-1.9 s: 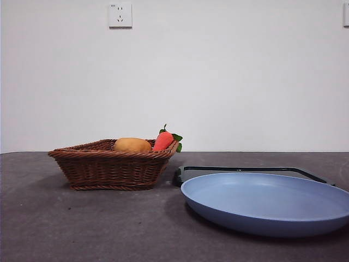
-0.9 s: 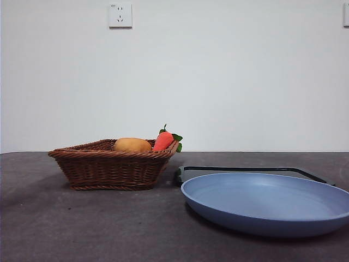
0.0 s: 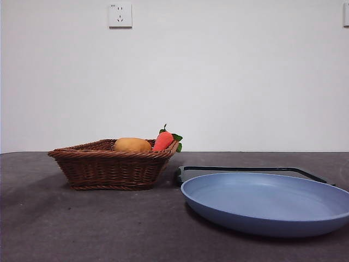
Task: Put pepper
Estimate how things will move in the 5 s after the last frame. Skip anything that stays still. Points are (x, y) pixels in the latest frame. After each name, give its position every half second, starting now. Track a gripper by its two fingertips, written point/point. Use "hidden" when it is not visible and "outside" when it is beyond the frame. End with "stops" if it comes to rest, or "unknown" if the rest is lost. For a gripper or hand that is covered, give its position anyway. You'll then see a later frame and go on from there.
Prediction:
blue plate: (269, 204) (269, 204) (269, 204) (267, 198) (275, 97) (279, 44) (280, 43) (280, 44) (277, 55) (259, 107) (218, 119)
green pepper: hidden hidden hidden hidden hidden hidden hidden hidden (132, 138) (160, 80) (192, 94)
left gripper: outside outside outside outside (65, 71)/(95, 61) (96, 137)/(129, 129) (99, 166)/(129, 158) (107, 163)/(129, 157) (123, 142)/(134, 136) (148, 85)/(161, 74) (178, 97)/(198, 95)
right gripper: outside (331, 131)/(348, 135) (317, 194)/(344, 199) (318, 183)/(325, 186) (328, 86)/(333, 90) (335, 35)/(339, 40) (335, 34)/(340, 39) (335, 35)/(340, 40) (332, 46)/(337, 50) (310, 99)/(314, 103) (272, 118)/(275, 120)

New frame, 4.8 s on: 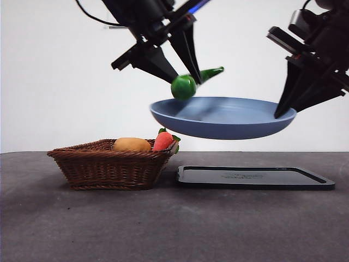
blue plate: (223, 118) (211, 121) (214, 119) (255, 132) (252, 162) (251, 168) stops
green pepper: (193, 83) (190, 113) (193, 110) (240, 127) (239, 157) (239, 163) stops
left gripper: (180, 86)/(200, 83) (174, 114)/(196, 113) (176, 93)/(200, 81) outside outside outside outside outside outside outside outside
right gripper: (275, 117)/(279, 120) (265, 118)/(269, 120) (268, 118)/(272, 121) (302, 130)/(305, 133) (296, 161)/(300, 164) (291, 163)/(304, 169) (310, 87)/(323, 93) outside outside outside outside

